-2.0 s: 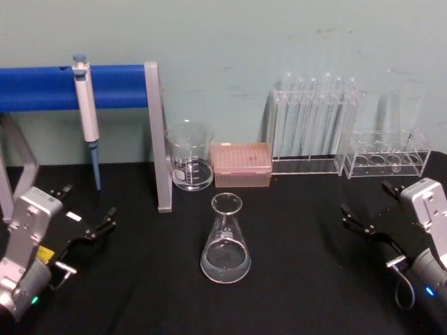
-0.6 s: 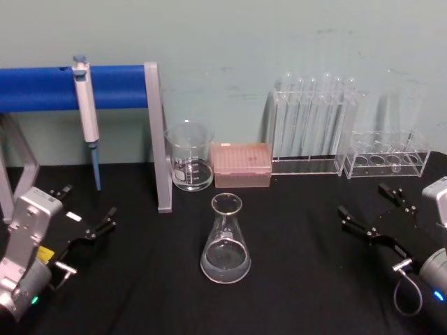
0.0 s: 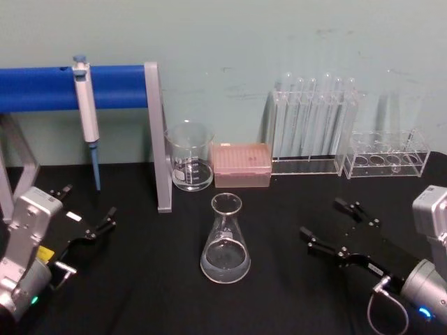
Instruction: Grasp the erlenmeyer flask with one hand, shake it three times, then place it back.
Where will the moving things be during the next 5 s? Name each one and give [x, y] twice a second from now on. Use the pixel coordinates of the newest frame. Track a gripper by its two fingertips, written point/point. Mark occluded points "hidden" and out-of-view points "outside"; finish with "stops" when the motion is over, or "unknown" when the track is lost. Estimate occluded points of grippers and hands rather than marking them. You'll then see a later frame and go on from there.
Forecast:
robot's right gripper: [303, 231]/[336, 202] [278, 238]/[307, 207] [261, 239]/[287, 207] [244, 236]/[269, 204] [230, 235]/[254, 202] [216, 235]/[239, 203] [206, 232]/[230, 200] [205, 230]/[229, 199] [205, 230]/[229, 199] [208, 225]/[224, 204] [210, 222]/[222, 206]

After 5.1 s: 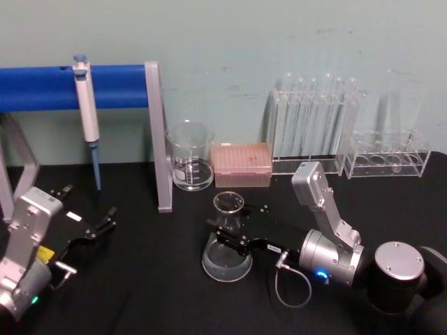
glass erlenmeyer flask: [227, 240] [230, 231] [234, 222] [238, 216] [242, 215] [243, 214] [239, 217] [225, 230] [214, 244] [230, 231] [254, 211]
robot's right gripper: [210, 222]/[222, 206] [212, 218]/[224, 203] [215, 205]/[227, 190] [222, 186]/[236, 172] [227, 181]/[242, 168] [228, 180]/[243, 167] [223, 183]/[238, 170] [206, 199]/[219, 183] [193, 215]/[204, 197] [198, 209]/[211, 192] [236, 175]/[252, 163]

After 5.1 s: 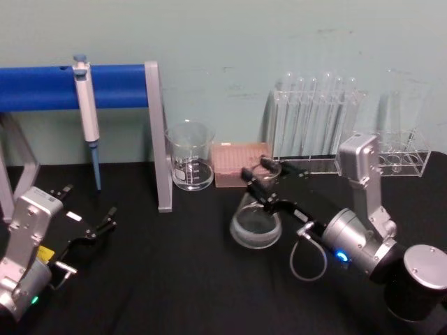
glass erlenmeyer flask: [258, 207] [295, 196] [287, 200] [253, 216] [229, 231] [232, 227] [253, 213] [289, 197] [308, 193] [298, 198] [276, 206]
robot's right gripper: [247, 169]/[264, 158] [287, 156]/[305, 149] [279, 160]/[297, 151] [238, 178]/[254, 166] [207, 201]/[221, 184] [208, 199]/[222, 183] [239, 175]/[256, 162] [285, 156]/[303, 148] [305, 153]/[325, 146] [287, 159]/[305, 151] [251, 171]/[268, 160]

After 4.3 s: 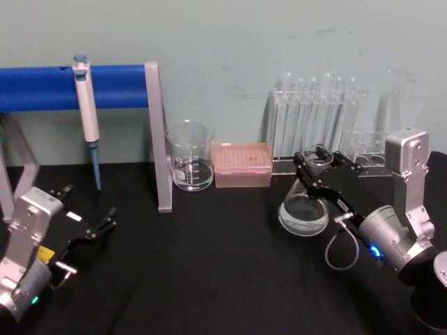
glass erlenmeyer flask: [307, 195] [285, 203] [263, 211] [240, 218] [237, 220] [235, 219] [230, 222] [225, 227] [225, 231] stops
robot's right gripper: [298, 155]/[317, 148] [264, 166]/[282, 156] [237, 178]/[253, 165] [225, 184]/[240, 170] [221, 185]/[236, 171] [218, 185]/[233, 171] [212, 189]/[226, 175] [208, 195]/[222, 181] [209, 200]/[222, 186] [209, 203]/[223, 189] [211, 204]/[224, 191]

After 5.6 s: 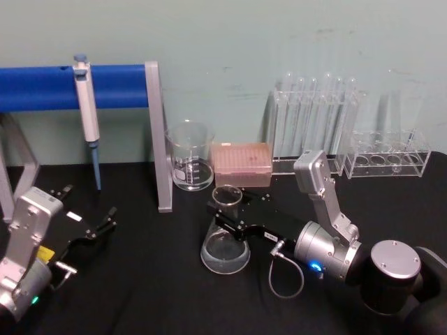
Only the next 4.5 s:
robot's right gripper: [211, 204]/[224, 191] [207, 207]/[226, 188] [204, 212]/[231, 185] [204, 212]/[231, 185] [215, 216]/[242, 187] [246, 219]/[273, 191] [288, 187]/[323, 167] [305, 185]/[343, 171] [306, 188]/[344, 175] [306, 188]/[344, 175]

